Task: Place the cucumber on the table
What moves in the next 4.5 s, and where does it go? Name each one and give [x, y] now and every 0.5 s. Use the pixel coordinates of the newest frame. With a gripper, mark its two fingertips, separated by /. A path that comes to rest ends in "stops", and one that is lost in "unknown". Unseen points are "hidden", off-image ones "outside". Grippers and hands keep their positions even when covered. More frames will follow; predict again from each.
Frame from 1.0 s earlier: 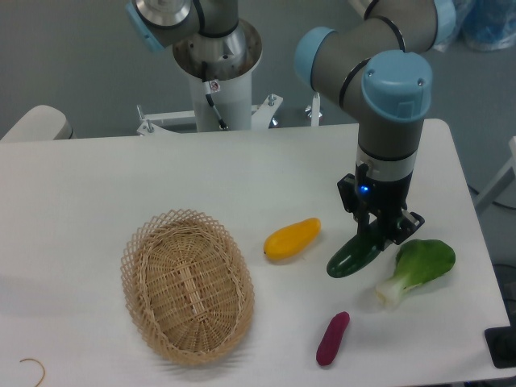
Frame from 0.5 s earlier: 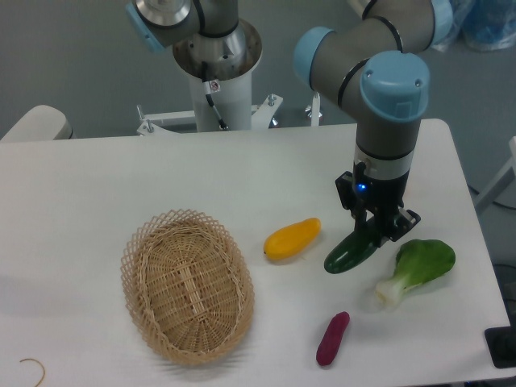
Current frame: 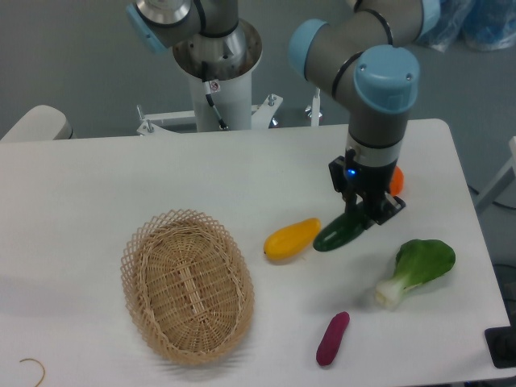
dark green cucumber: [347, 227] [328, 206] [327, 191] [320, 186] [314, 190] [314, 195] stops
gripper: [367, 225]/[354, 214] [338, 211]/[330, 199] [339, 196]/[334, 184] [326, 190]/[322, 178] [321, 197]/[318, 185] [324, 203]/[317, 180] [343, 207]/[329, 174] [389, 210]/[364, 180] [444, 209]/[406, 179] [452, 199]/[408, 171]

